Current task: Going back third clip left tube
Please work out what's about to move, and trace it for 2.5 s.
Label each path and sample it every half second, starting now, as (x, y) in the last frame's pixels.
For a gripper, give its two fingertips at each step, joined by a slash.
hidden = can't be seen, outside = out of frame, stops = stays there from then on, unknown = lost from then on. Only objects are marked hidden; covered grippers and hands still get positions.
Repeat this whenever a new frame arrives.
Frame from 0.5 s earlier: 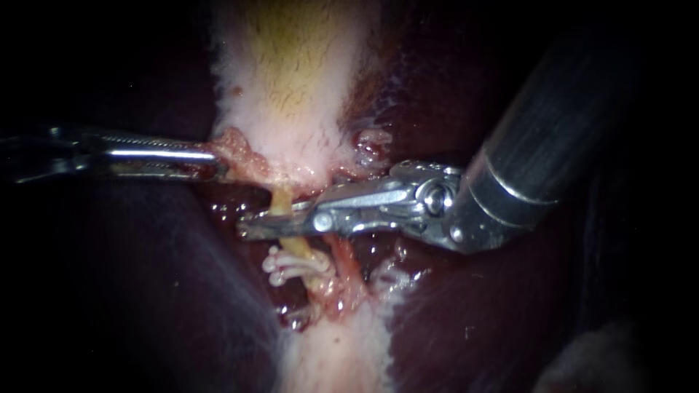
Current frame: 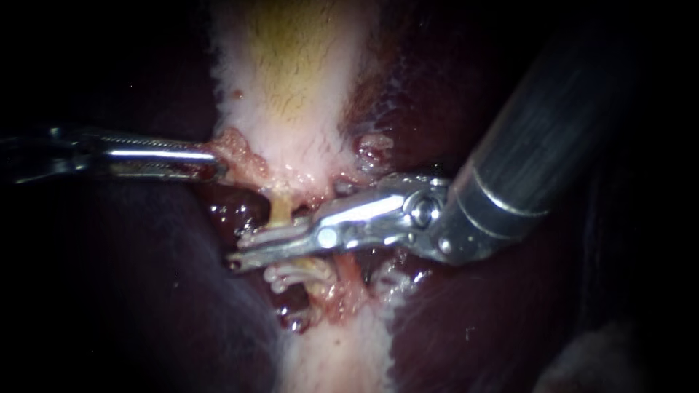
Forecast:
white surgical clip: (274, 234) (287, 226) (287, 214) (286, 215) (289, 213) (300, 211)
left gripper: (222, 151)/(224, 176) (220, 150)/(222, 174) (220, 150)/(222, 172) (220, 150)/(222, 172) (224, 149)/(226, 172) (241, 145)/(244, 172)
right gripper: (240, 239)/(229, 263) (263, 222)/(247, 258) (298, 193)/(299, 249) (393, 196)/(393, 258) (418, 194)/(419, 255) (423, 196)/(424, 258)

